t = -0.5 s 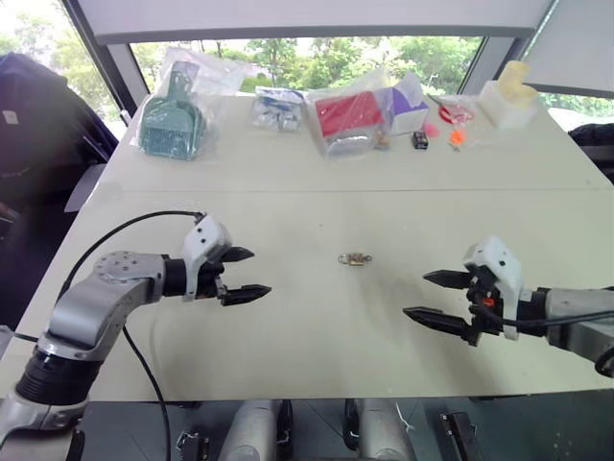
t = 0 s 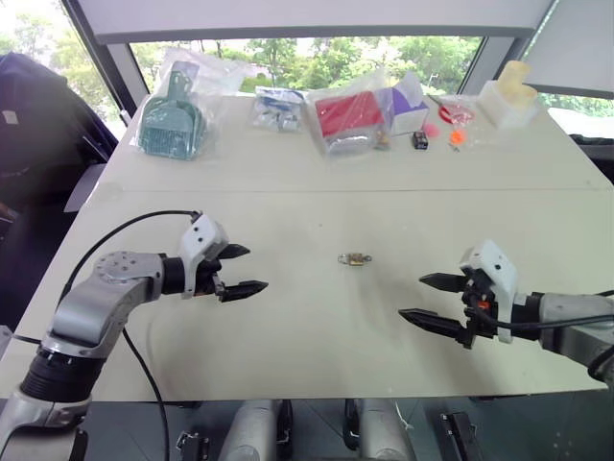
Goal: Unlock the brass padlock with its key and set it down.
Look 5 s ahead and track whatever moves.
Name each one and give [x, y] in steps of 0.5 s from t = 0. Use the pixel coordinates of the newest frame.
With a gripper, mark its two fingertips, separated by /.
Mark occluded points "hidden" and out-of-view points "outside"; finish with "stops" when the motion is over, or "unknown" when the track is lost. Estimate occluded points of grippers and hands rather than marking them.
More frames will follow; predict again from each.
brass padlock: [352, 259] [355, 259] [357, 259] [360, 260] [359, 260] [358, 259] [357, 243] [354, 221] [351, 200] [356, 198] [362, 180]
small silver key: [367, 258] [370, 259] [372, 259] [375, 260] [374, 260] [373, 259] [373, 241] [372, 219] [370, 197] [376, 196] [381, 180]
left gripper: [251, 251]/[269, 284] [304, 247]/[314, 282] [356, 243]/[359, 280] [367, 243]/[368, 280] [363, 244]/[364, 278] [360, 245]/[360, 277] [359, 233]/[359, 257] [357, 212]/[357, 233] [356, 192]/[355, 208] [362, 190]/[360, 206] [366, 171]/[366, 190]
right gripper: [418, 279]/[398, 311] [428, 279]/[402, 305] [438, 279]/[405, 300] [440, 274]/[406, 293] [439, 269]/[404, 288] [437, 264]/[402, 283] [419, 243]/[392, 256] [397, 217]/[380, 223] [374, 190]/[368, 189] [373, 193]/[370, 190] [378, 177]/[376, 173]

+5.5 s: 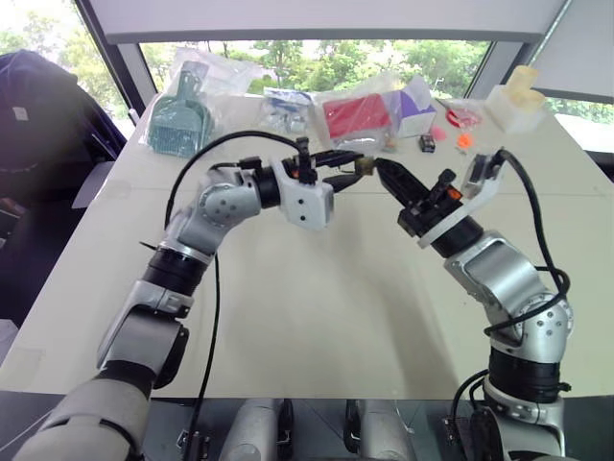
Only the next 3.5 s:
brass padlock: [359, 167] [359, 171] [364, 174] [369, 178] [377, 185] [370, 182] [361, 180] [358, 181]
small silver key: [380, 166] [380, 169] [385, 173] [390, 176] [398, 182] [392, 181] [383, 182] [380, 184]
left gripper: [365, 156]/[363, 175] [366, 161]/[363, 179] [371, 165]/[368, 184] [367, 160]/[366, 187] [346, 133]/[357, 187] [349, 133]/[361, 185] [352, 131]/[364, 181] [348, 125]/[366, 174]
right gripper: [377, 164]/[376, 159] [378, 177]/[372, 175] [366, 174]/[361, 172] [367, 177]/[362, 174] [375, 184]/[371, 180] [368, 181]/[364, 177] [358, 182]/[354, 178] [355, 187]/[351, 183]

